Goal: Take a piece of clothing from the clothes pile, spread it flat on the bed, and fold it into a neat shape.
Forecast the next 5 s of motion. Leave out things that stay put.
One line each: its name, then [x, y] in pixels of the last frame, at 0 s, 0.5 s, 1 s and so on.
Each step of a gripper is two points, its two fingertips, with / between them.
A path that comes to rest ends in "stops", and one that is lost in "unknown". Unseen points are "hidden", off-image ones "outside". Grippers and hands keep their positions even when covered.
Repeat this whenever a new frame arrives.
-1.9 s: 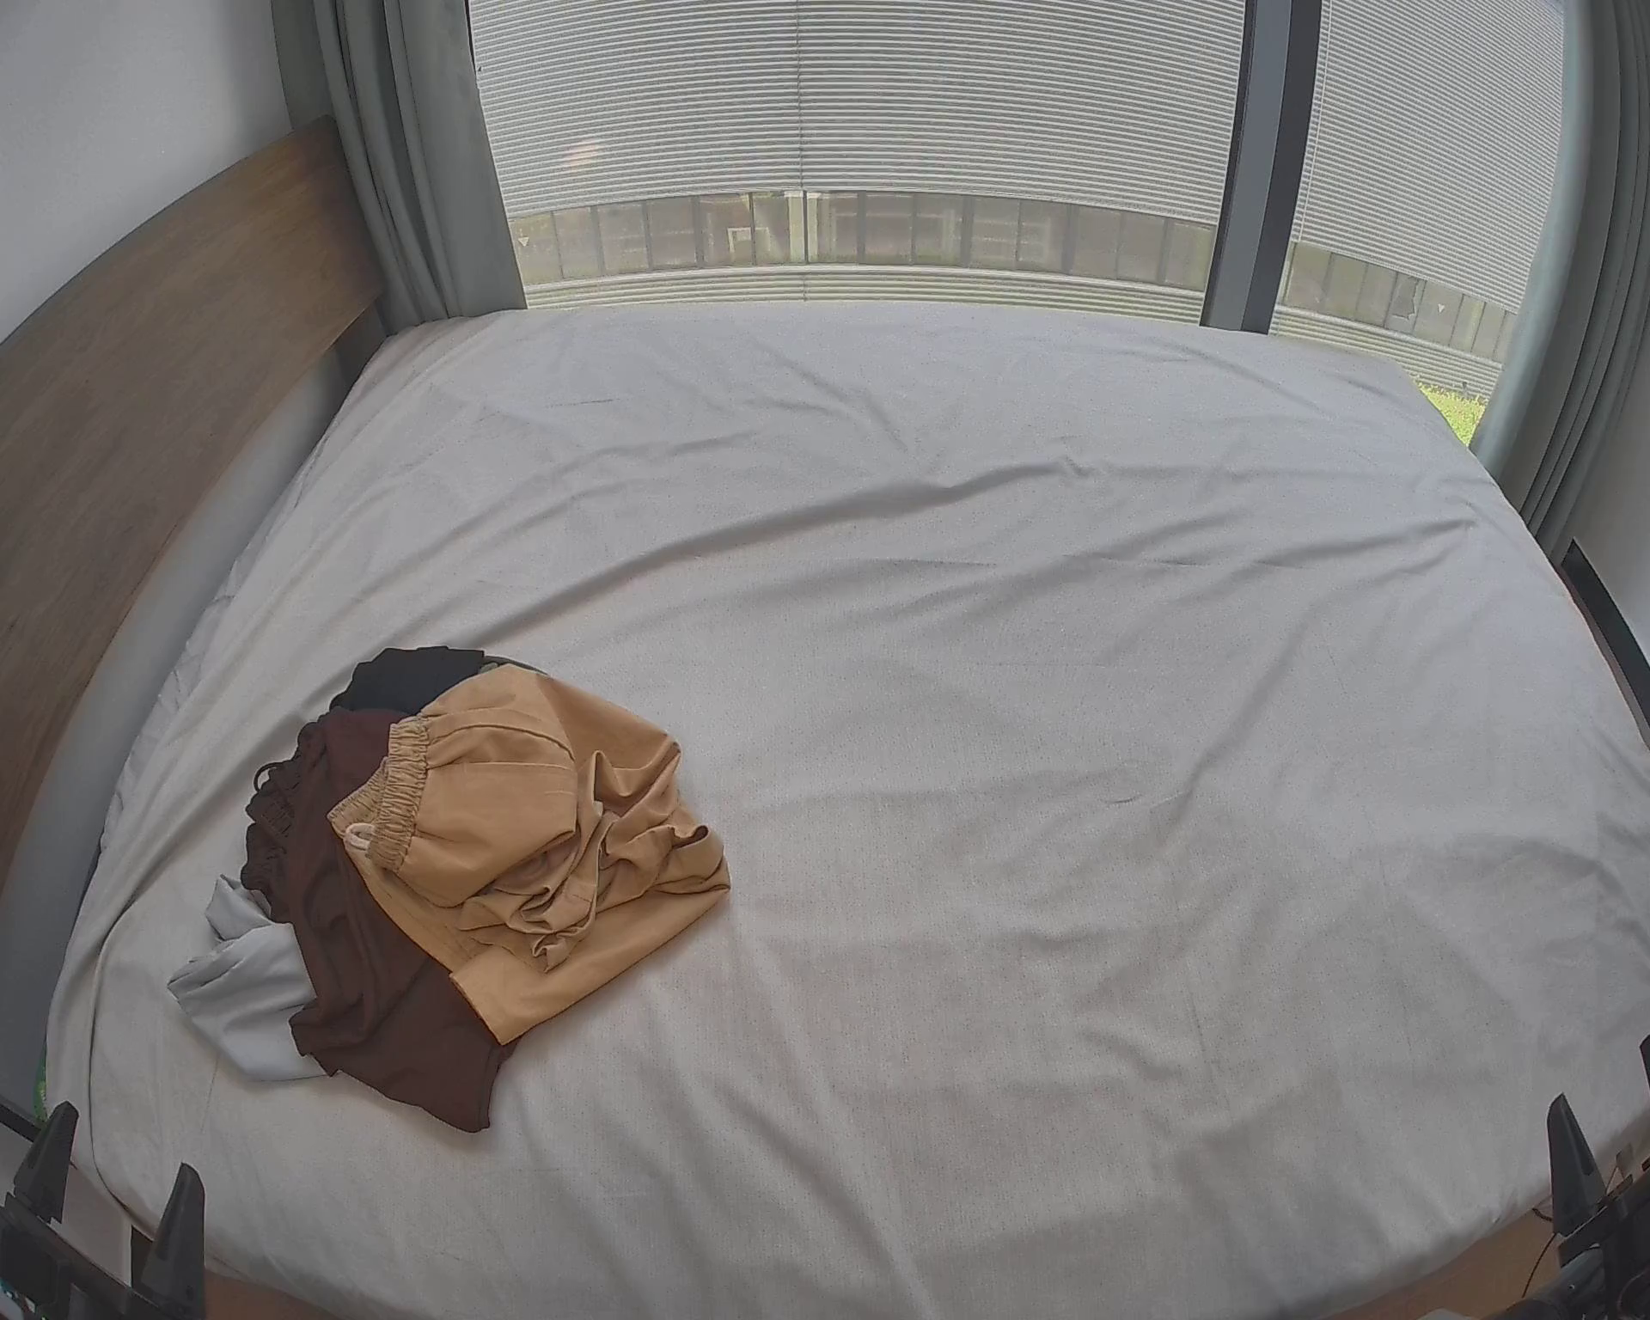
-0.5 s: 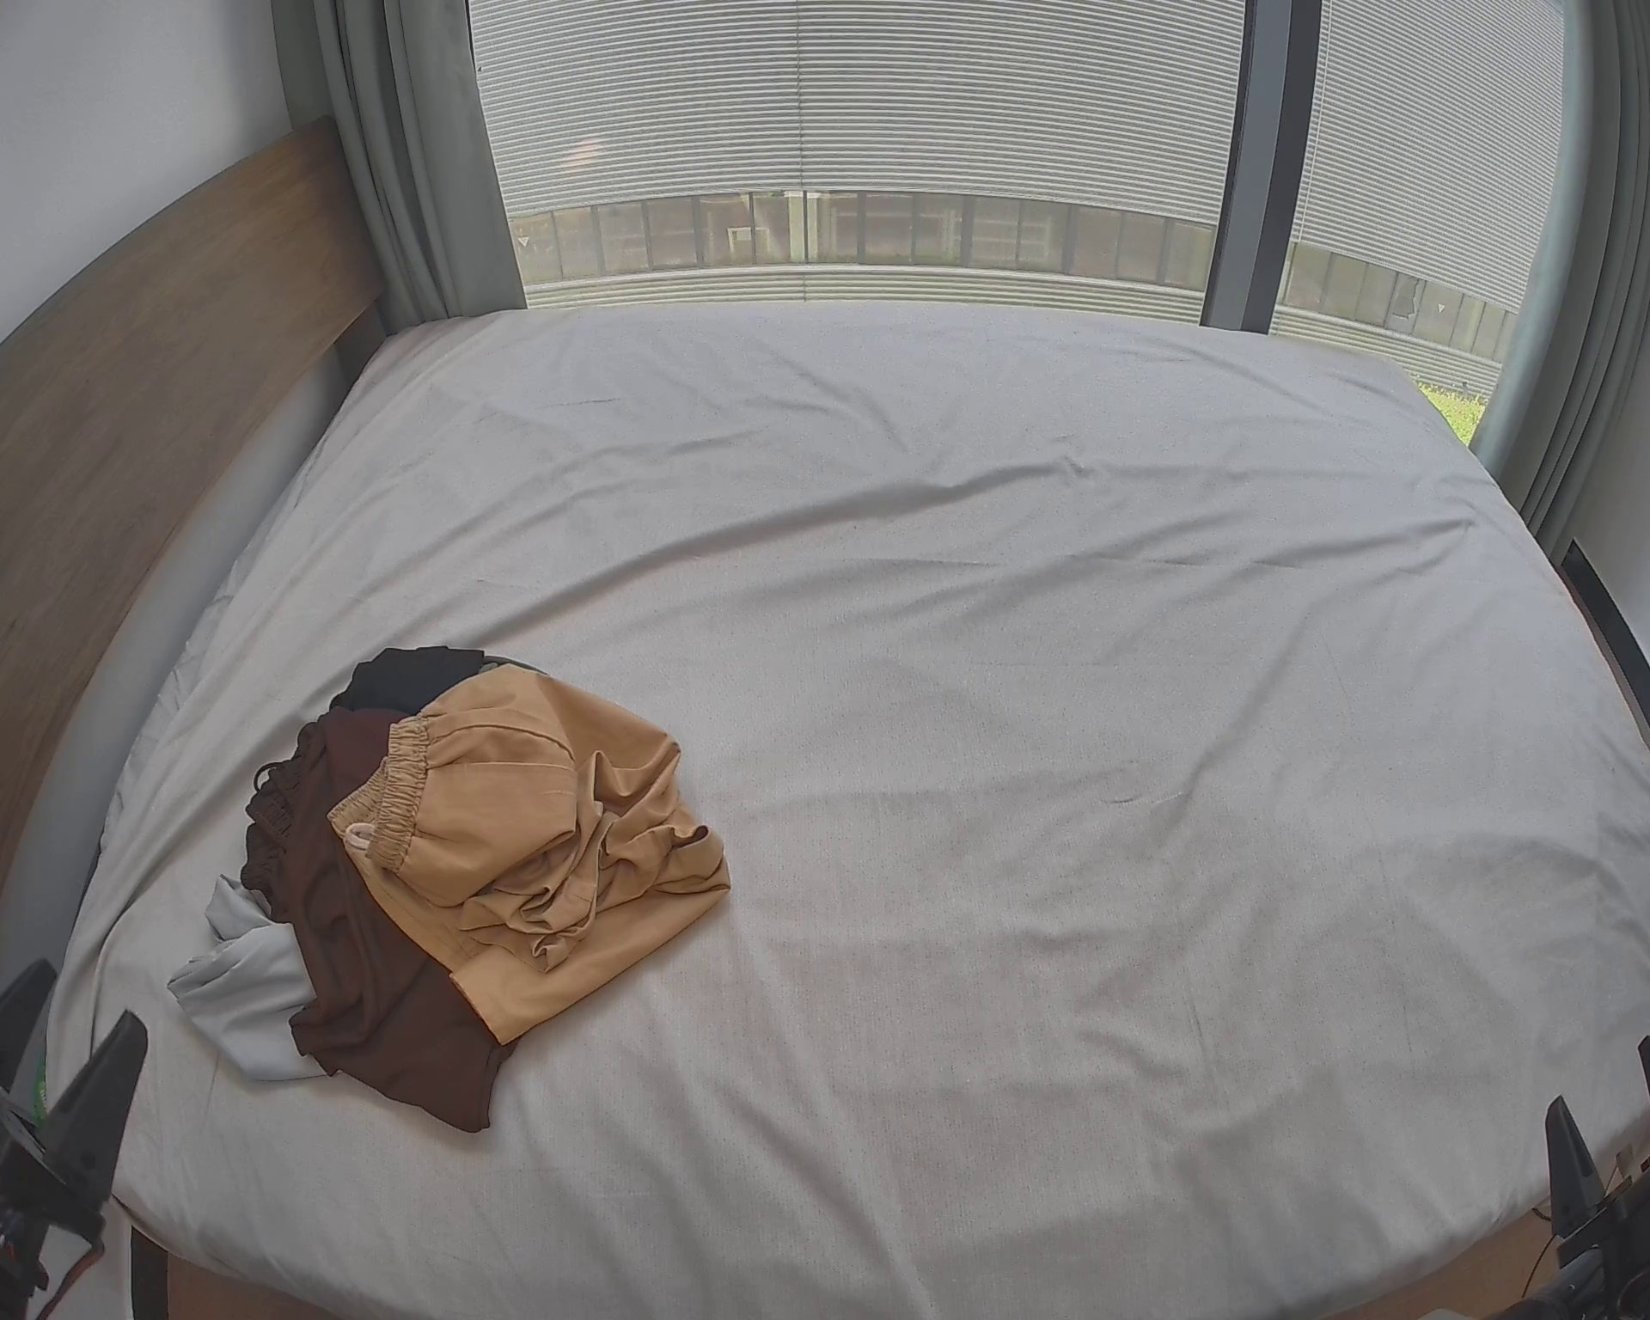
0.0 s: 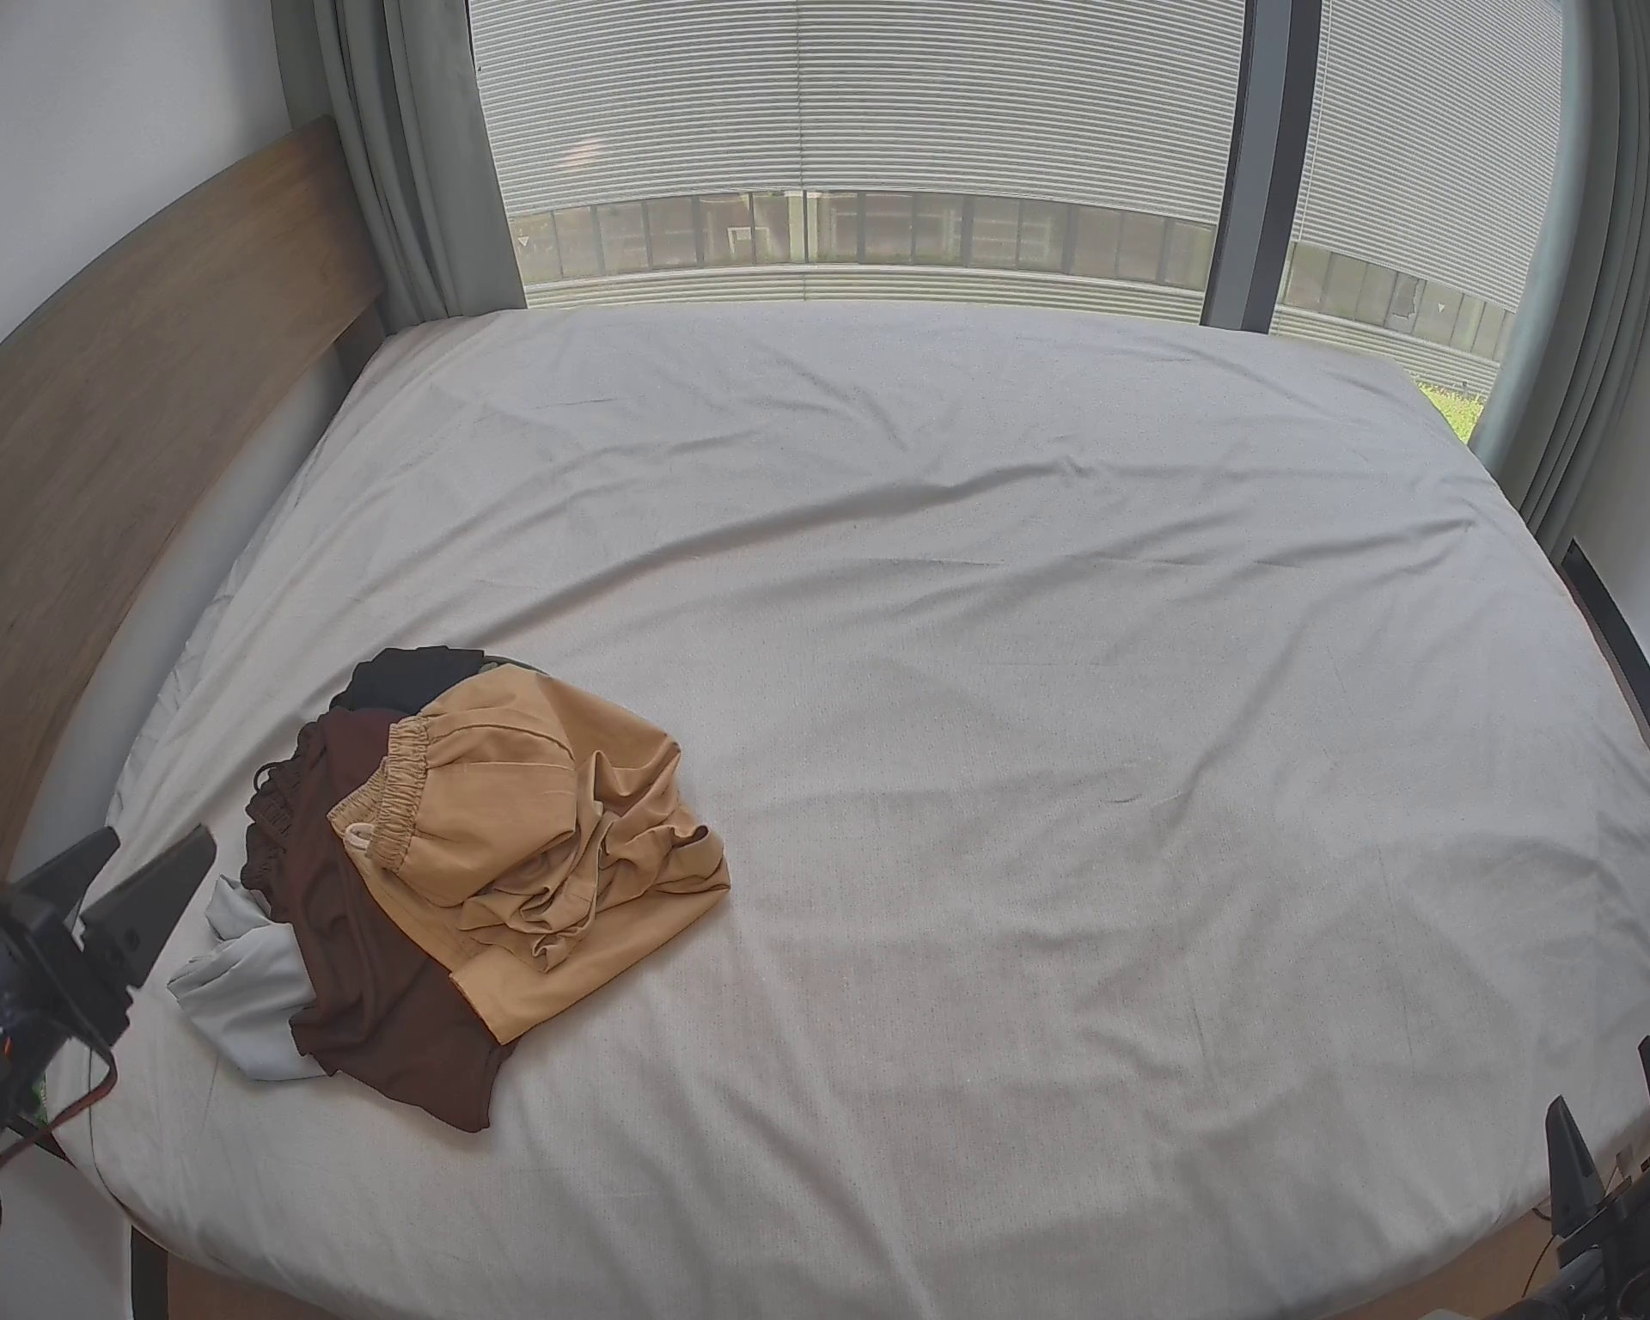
robot's left gripper: [111, 831]/[200, 835] [201, 764]/[302, 746] [271, 729]/[370, 703] [308, 735]/[404, 703] [338, 760]/[428, 730] [360, 773]/[444, 734] [378, 764]/[459, 723] [408, 772]/[488, 736] [419, 762]/[476, 732] [455, 740]/[459, 736] [489, 732]/[492, 728]

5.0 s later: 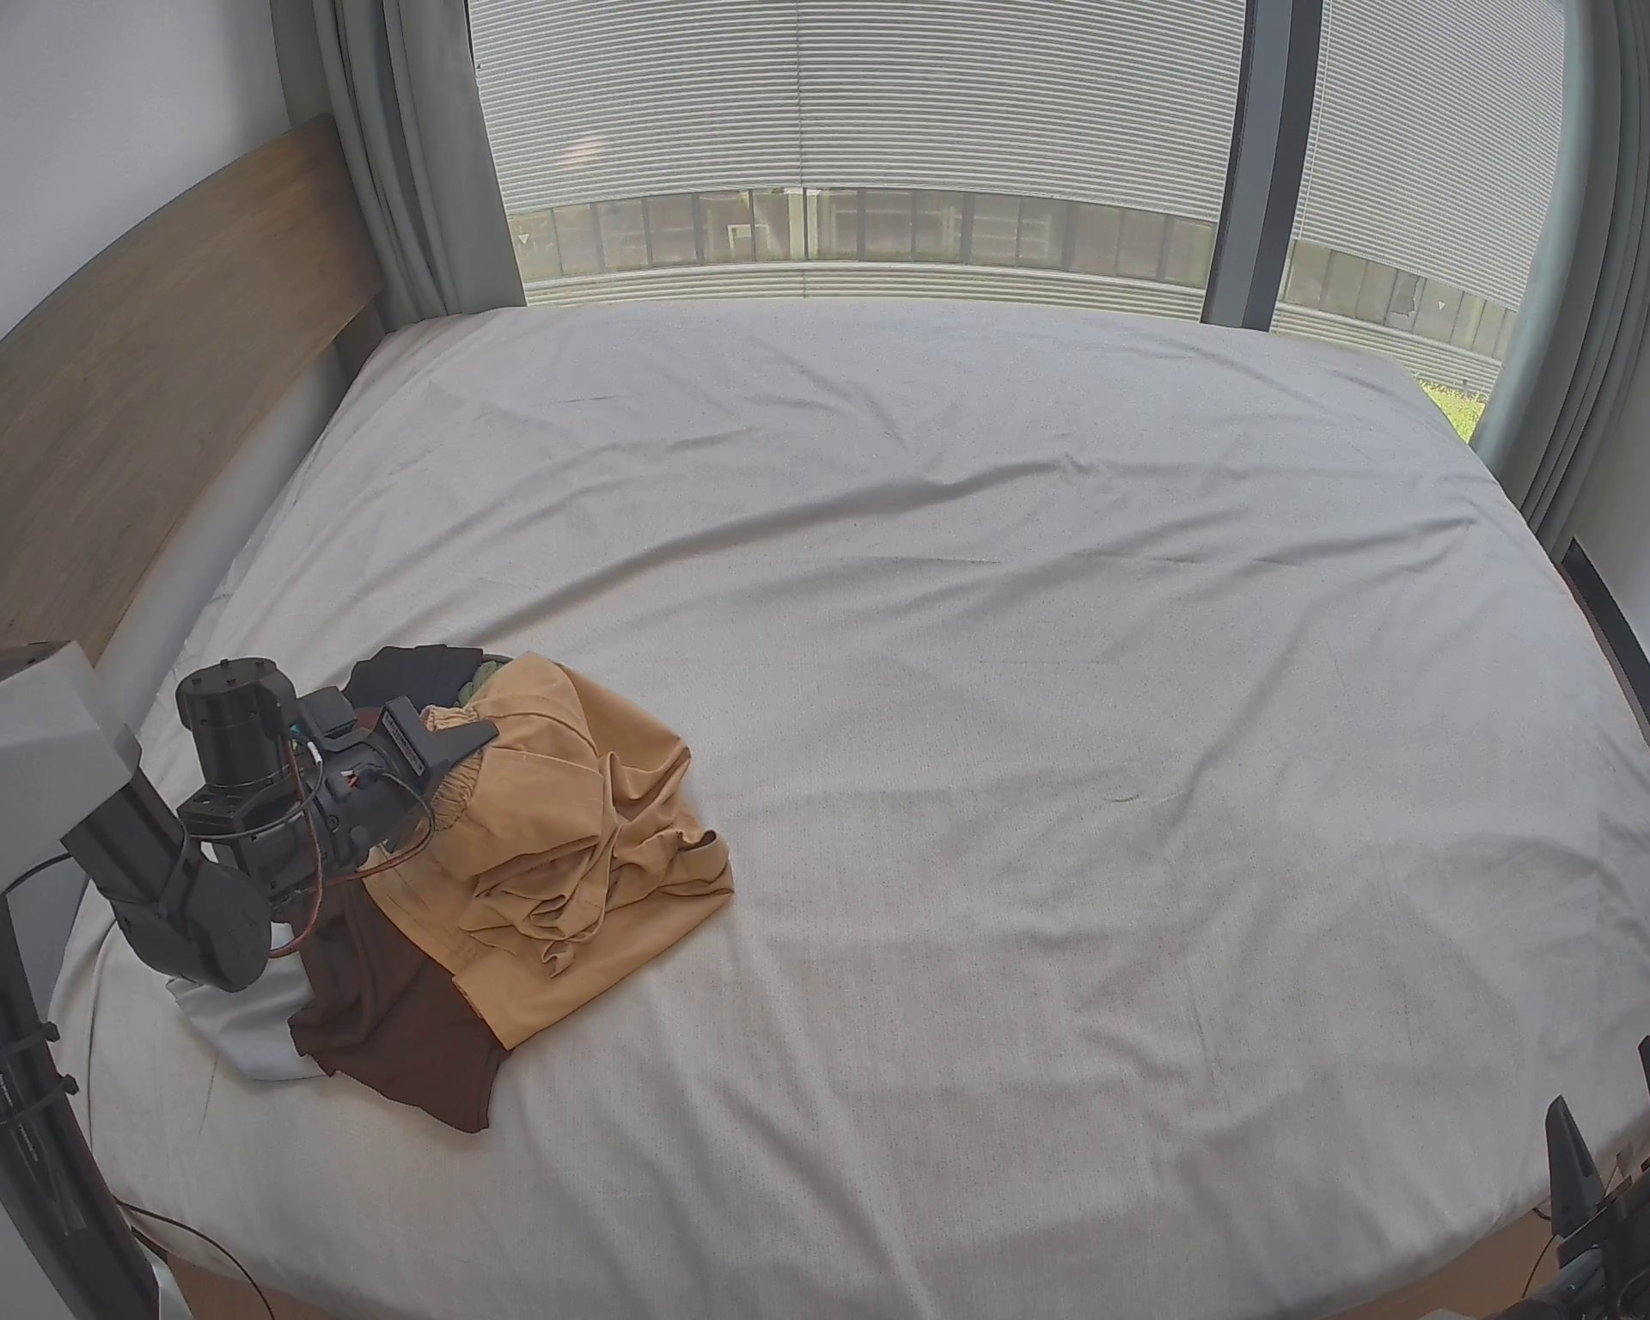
tan drawstring shorts: [546, 840] [562, 846] [570, 846] [606, 851] [642, 857] [718, 877] [803, 900] [888, 918] [969, 918] [1050, 918] [1027, 929]
robot's left gripper: [489, 732]/[492, 728] [516, 762]/[519, 758] [542, 758]/[545, 755] [607, 771]/[610, 766] [671, 717]/[672, 711] [770, 678]/[770, 670] [856, 616]/[856, 605] [1001, 615]/[1002, 604] [1161, 593]/[1163, 582] [1268, 538]/[1268, 526] [1025, 600]/[1026, 591]

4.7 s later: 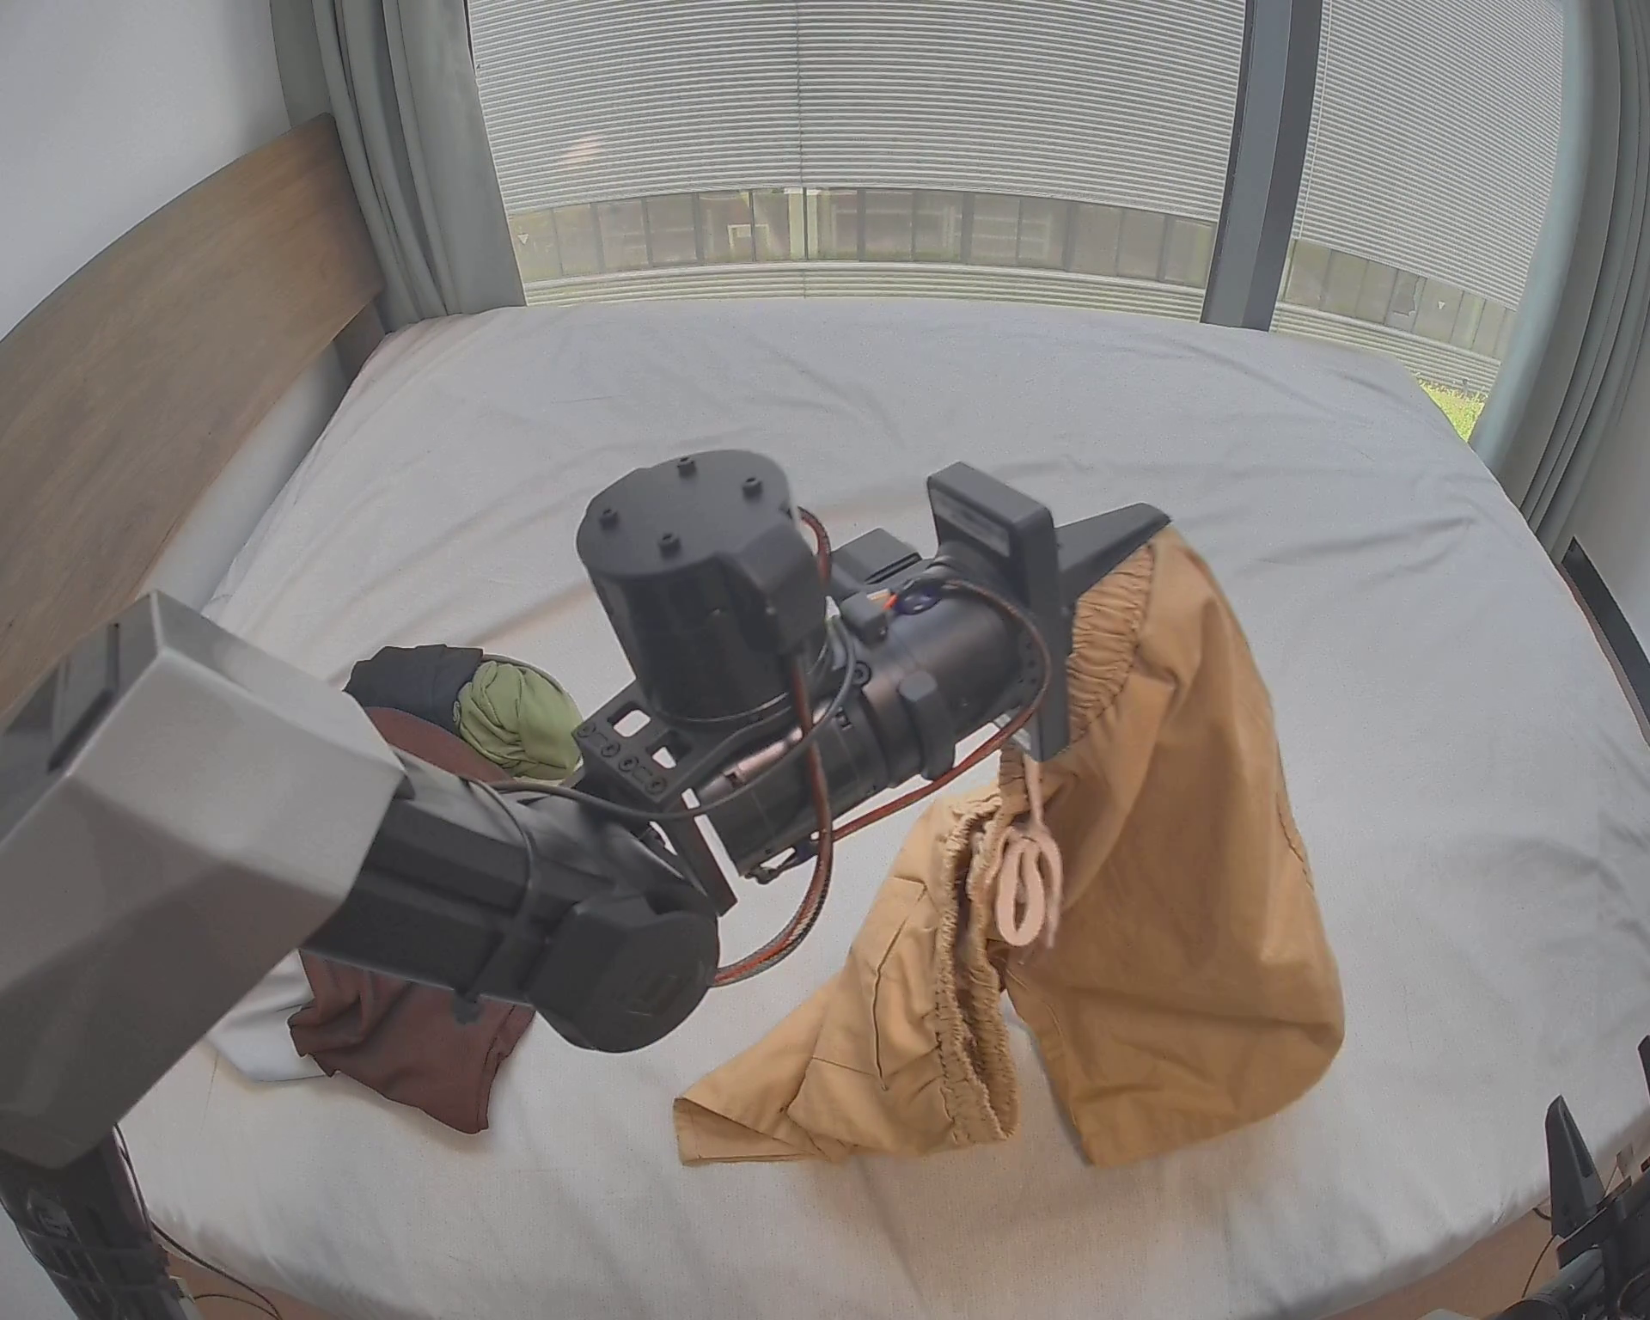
tan drawstring shorts: [1083, 918] [989, 936] [896, 954] [845, 976] [835, 982] [834, 978] [833, 977] [833, 977] [833, 977] [825, 975] [820, 969]
robot's left gripper: [1158, 525]/[1157, 514] [947, 662]/[948, 654] [704, 734]/[706, 728] [588, 795]/[592, 792] [597, 811]/[601, 810] [604, 795]/[608, 793] [604, 789]/[608, 787] [605, 788]/[609, 786] [601, 785]/[605, 783] [586, 776]/[590, 775] [573, 765]/[577, 763]
robot's right gripper: [1564, 1092]/[1648, 1036] [1564, 1092]/[1648, 1036] [1564, 1092]/[1648, 1036] [1564, 1092]/[1648, 1036] [1564, 1092]/[1648, 1036] [1636, 1033]/outside [1623, 879]/[1648, 843] [1478, 679]/[1517, 683] [1314, 772]/[1383, 777] [1218, 914]/[1294, 926] [1152, 1013]/[1223, 1038]

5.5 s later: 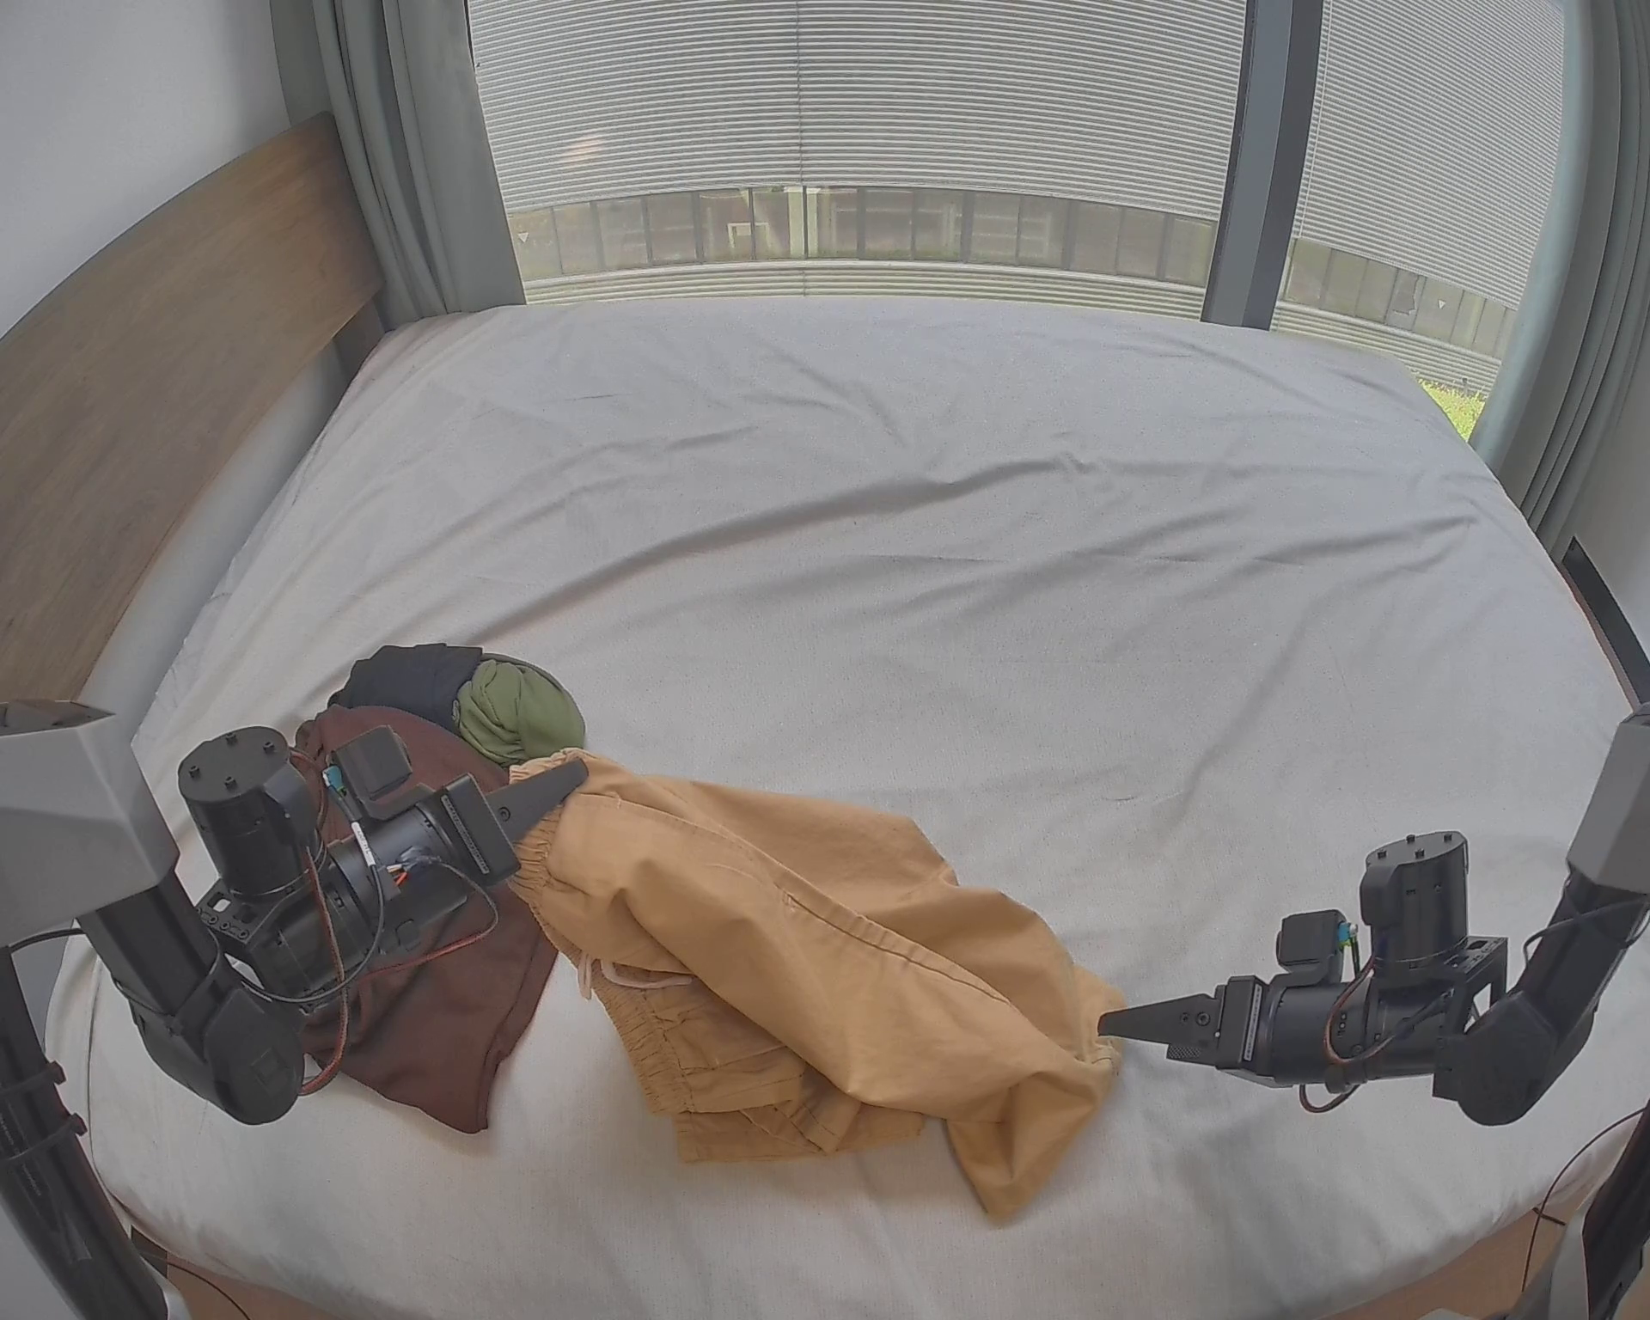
robot's right gripper: [1105, 1016]/[1173, 1039] [1066, 1050]/[1135, 1076] [1039, 1074]/[1109, 1099] [1019, 1047]/[1088, 1072] [1020, 1026]/[1086, 1049] [1031, 1036]/[1087, 1055] [1006, 1054]/[1059, 1067] [1003, 1079]/[1041, 1086] [1085, 983]/[1088, 984] [1122, 884]/[1124, 886] [1106, 892]/[1119, 904]

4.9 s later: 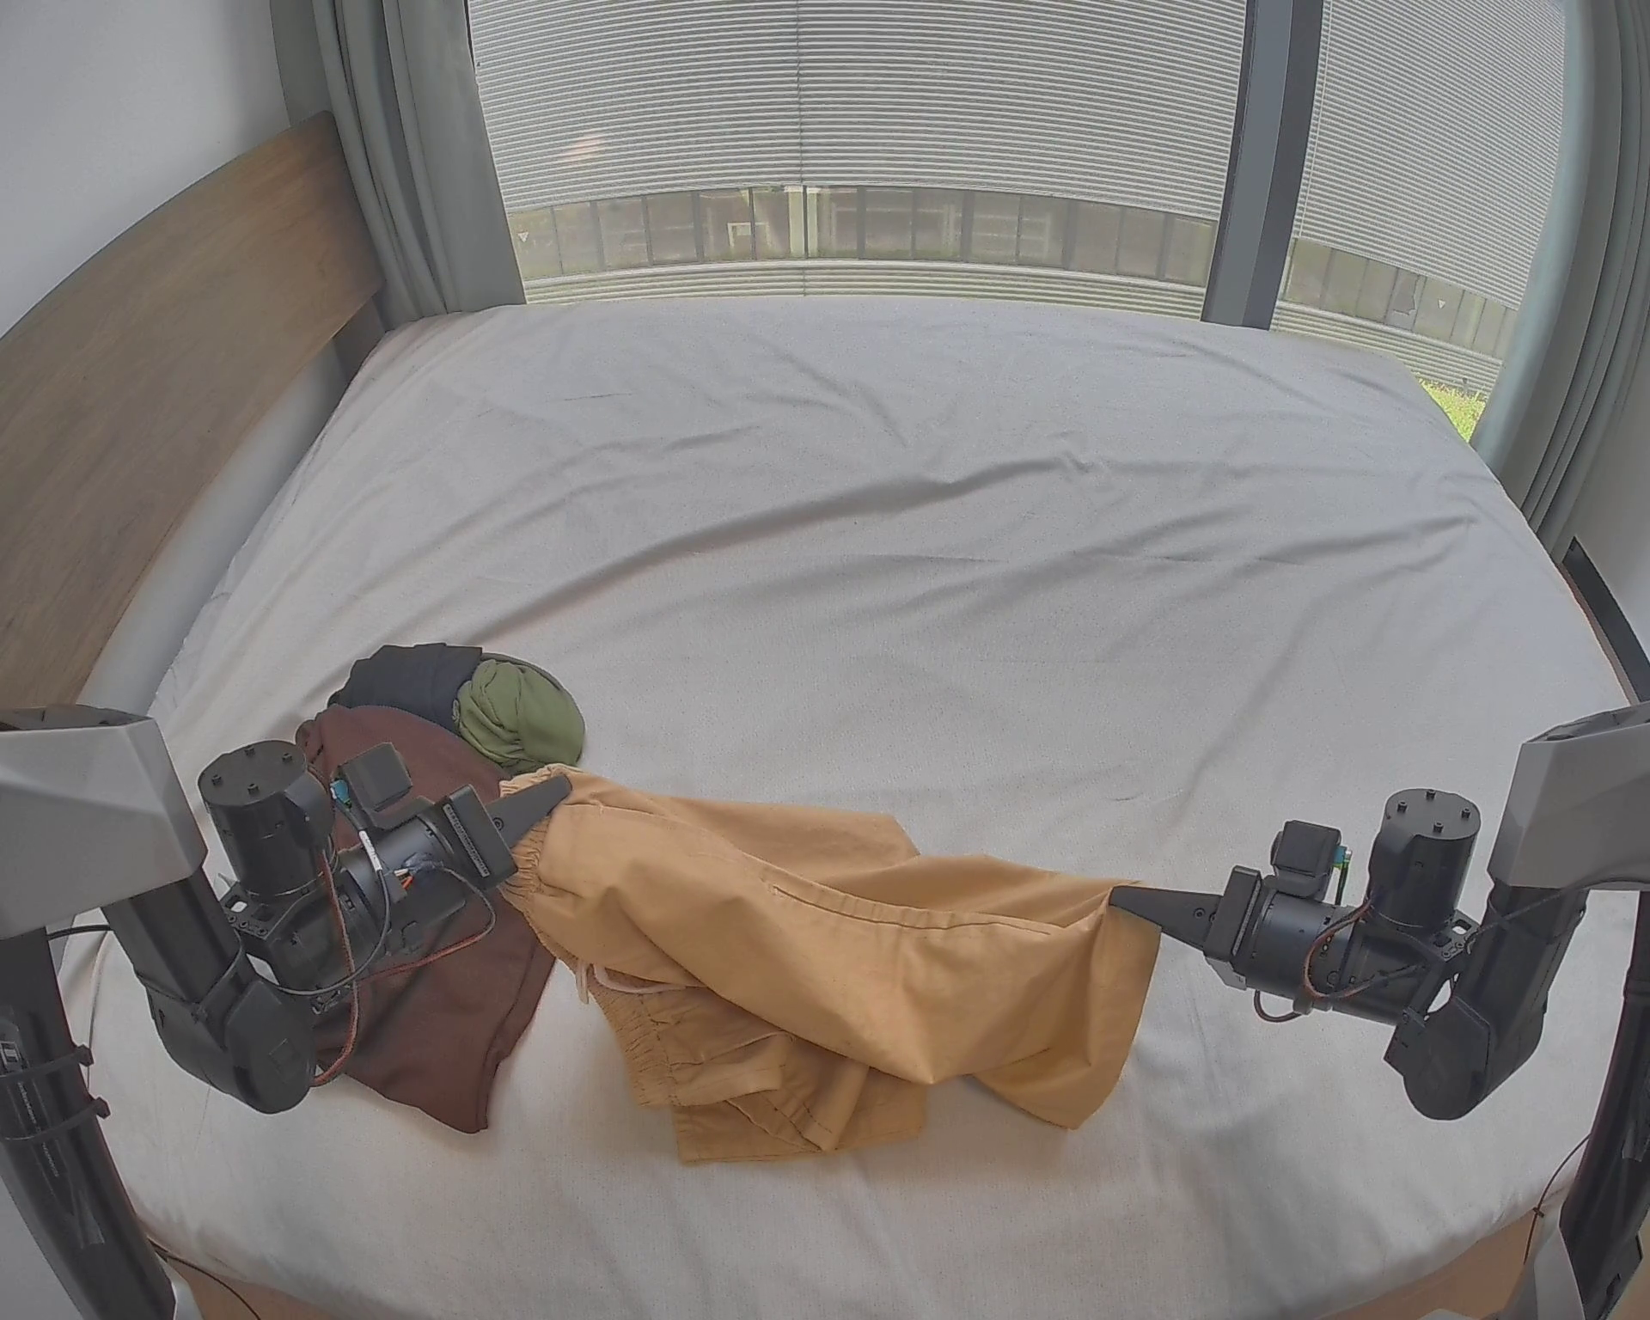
tan drawstring shorts: [825, 954] [822, 956] [822, 949] [826, 931] [830, 913] [825, 884] [838, 866] [851, 848] [856, 838] [851, 840] [836, 864]
robot's left gripper: [560, 783]/[563, 781] [559, 779]/[563, 777] [560, 780]/[563, 778] [554, 754]/[558, 751] [544, 701]/[548, 699] [516, 655]/[519, 652] [510, 639]/[512, 635] [507, 633]/[510, 630] [507, 645]/[509, 642] [504, 649]/[506, 646] [495, 684]/[498, 681]
robot's right gripper: [1117, 887]/[1121, 891] [1054, 916]/[1098, 949] [1058, 894]/[1093, 921] [1094, 870]/[1096, 872] [1142, 800]/[1144, 802] [1193, 768]/[1195, 770] [1242, 711]/[1244, 713] [1270, 670]/[1271, 672] [1319, 615]/[1320, 617] [1309, 632]/[1310, 635] [1260, 677]/[1262, 678]

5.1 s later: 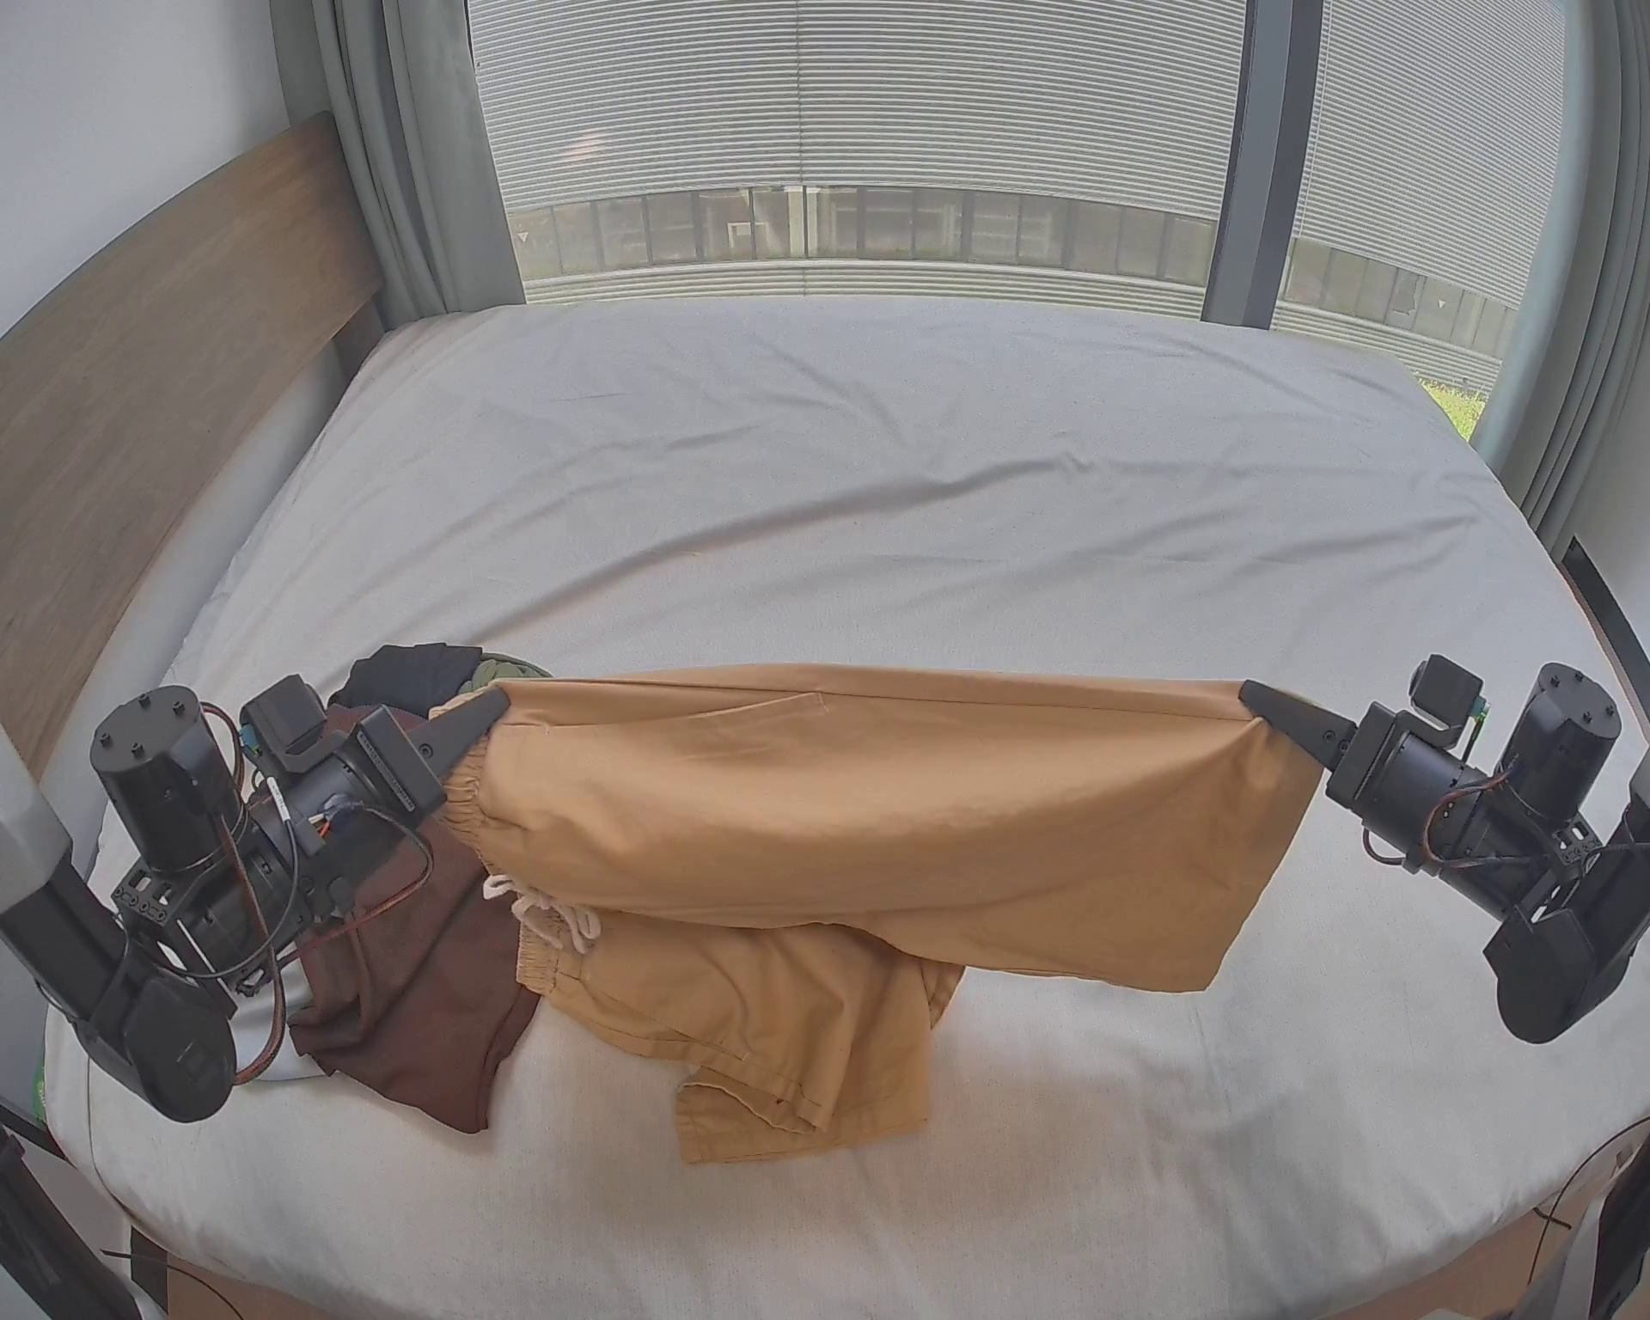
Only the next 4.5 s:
tan drawstring shorts: [833, 869] [819, 859] [823, 839] [830, 827] [830, 822] [826, 824] [819, 831] [809, 868] stops
robot's left gripper: [490, 696]/[493, 693] [487, 676]/[490, 672] [517, 640]/[521, 637] [553, 624]/[556, 621] [574, 606]/[577, 603] [580, 611]/[584, 608] [583, 611]/[590, 605] [555, 669]/[619, 610] [536, 718]/[605, 657] [502, 761]/[580, 727]
robot's right gripper: [1256, 680]/[1257, 682] [1206, 668]/[1208, 670] [1181, 647]/[1183, 649] [1175, 635]/[1177, 637] [1159, 609]/[1161, 611] [1143, 592]/[1145, 593] [1128, 585]/[1144, 598] [1120, 604]/[1167, 640] [1062, 755]/[1120, 772] [996, 897]/[1065, 891]

